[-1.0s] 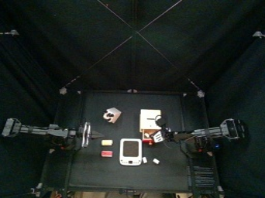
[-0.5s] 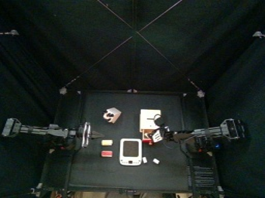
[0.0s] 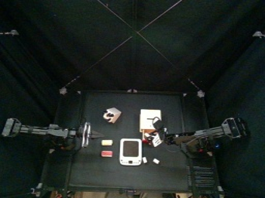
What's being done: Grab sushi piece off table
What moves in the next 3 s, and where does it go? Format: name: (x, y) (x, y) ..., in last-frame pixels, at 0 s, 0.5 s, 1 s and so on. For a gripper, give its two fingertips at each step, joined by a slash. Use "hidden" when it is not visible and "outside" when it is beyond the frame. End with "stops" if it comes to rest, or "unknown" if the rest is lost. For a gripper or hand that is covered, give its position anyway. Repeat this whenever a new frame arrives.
robot's right gripper: (145, 140)/(150, 135) (150, 142)/(156, 138) (154, 154)/(159, 148) (154, 163)/(159, 156) (154, 165)/(158, 158) (153, 164)/(158, 157) (154, 162)/(157, 158)

